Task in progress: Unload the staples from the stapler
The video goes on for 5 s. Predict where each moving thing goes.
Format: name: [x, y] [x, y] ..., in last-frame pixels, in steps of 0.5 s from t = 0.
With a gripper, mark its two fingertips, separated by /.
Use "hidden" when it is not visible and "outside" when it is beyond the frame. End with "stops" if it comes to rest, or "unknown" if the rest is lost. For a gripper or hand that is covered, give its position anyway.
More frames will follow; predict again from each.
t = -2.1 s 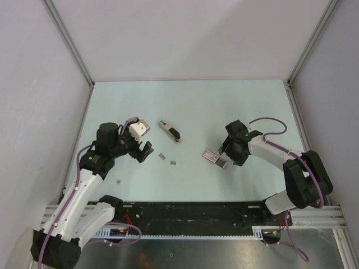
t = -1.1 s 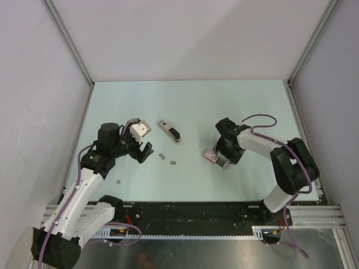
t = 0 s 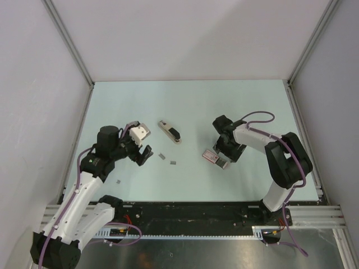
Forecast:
red and white staple box: [215, 159] [213, 164] [212, 165] [212, 166] [212, 166] [212, 166] [208, 168] [205, 171] [203, 173] stops
robot's left gripper: [141, 139]/[152, 152] [140, 139]/[152, 153] [140, 139]/[152, 153] [140, 139]/[152, 153] [140, 139]/[152, 153] [140, 139]/[152, 153] [140, 139]/[152, 153] [139, 139]/[151, 154] [140, 140]/[151, 154] [153, 144]/[160, 160] [164, 143]/[163, 159]
robot's right gripper: [219, 153]/[232, 161] [216, 159]/[229, 165] [210, 161]/[222, 167] [213, 157]/[226, 163] [214, 151]/[228, 156] [211, 154]/[225, 158] [208, 161]/[221, 164] [206, 165]/[219, 169] [203, 168]/[216, 173] [206, 152]/[220, 160] [209, 152]/[222, 157]

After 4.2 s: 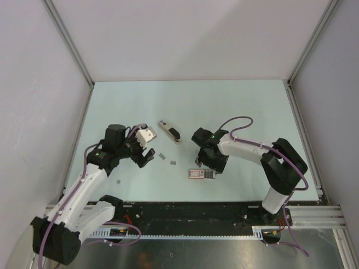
grey staple strip: [162, 156] [162, 156] hidden hidden hidden hidden hidden hidden hidden hidden [179, 113]
robot's left gripper: [144, 142]/[153, 157] [159, 144]/[162, 161] [167, 143]/[163, 159] [166, 151]/[160, 165] [165, 155]/[159, 165] [166, 154]/[161, 162] [165, 156]/[161, 162] [165, 156]/[161, 161] [164, 158]/[162, 161] [176, 146]/[175, 147] [175, 111]/[175, 112]
robot's right gripper: [202, 166]/[216, 172] [209, 144]/[222, 151] [208, 147]/[220, 152] [207, 148]/[216, 152] [206, 149]/[214, 152] [206, 149]/[213, 152] [208, 148]/[214, 150] [208, 147]/[214, 150] [209, 148]/[215, 151] [210, 144]/[217, 147] [204, 134]/[213, 133]

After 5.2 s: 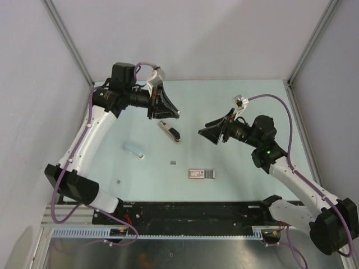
grey staple strip: [179, 113] [181, 113] [182, 114] [183, 114] [183, 114] [184, 113] [187, 116] hidden hidden hidden hidden
robot's left gripper: [179, 113]/[179, 115] [184, 108]/[184, 110] [185, 112]/[184, 113] [185, 113]/[184, 115] [185, 113]/[184, 114] [184, 111]/[183, 113] [185, 106]/[183, 115] [175, 121]/[179, 128] [171, 129]/[175, 137] stops
robot's right gripper: [199, 131]/[205, 125] [186, 122]/[189, 110] [180, 118]/[183, 110] [178, 117]/[179, 112] [177, 119]/[179, 113] [179, 117]/[180, 115] [183, 116]/[183, 115] [195, 154]/[197, 153] [205, 174]/[207, 175] [205, 181]/[208, 181] [207, 176]/[209, 177]

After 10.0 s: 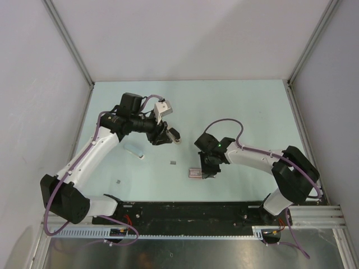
robot's right gripper: [203, 177]/[204, 177] [208, 179]/[208, 179] [208, 178]/[208, 178] [207, 177]/[207, 177] [205, 178]/[207, 178] [202, 174]/[205, 174] [204, 169]/[206, 169] [207, 171]/[211, 171] [206, 173]/[210, 173] [205, 172]/[208, 172] [206, 172]/[207, 172]

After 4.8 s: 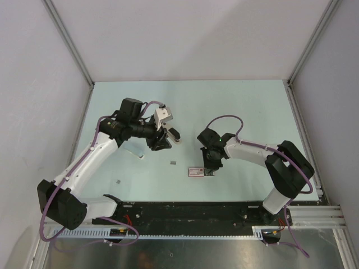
grey staple strip: [210, 172] [209, 168] [209, 164] [215, 160] [221, 156] [221, 156] [221, 155] [221, 155] [221, 155] [219, 157] [214, 160]
robot's right gripper: [206, 172]/[207, 172] [205, 170]/[206, 170] [209, 161]/[210, 161] [223, 156]/[224, 156] [220, 156]/[225, 155] [213, 156]/[220, 154] [214, 153]/[223, 151] [216, 153]/[225, 153] [218, 155]/[224, 154] [221, 156]/[223, 156] [215, 160]/[216, 160]

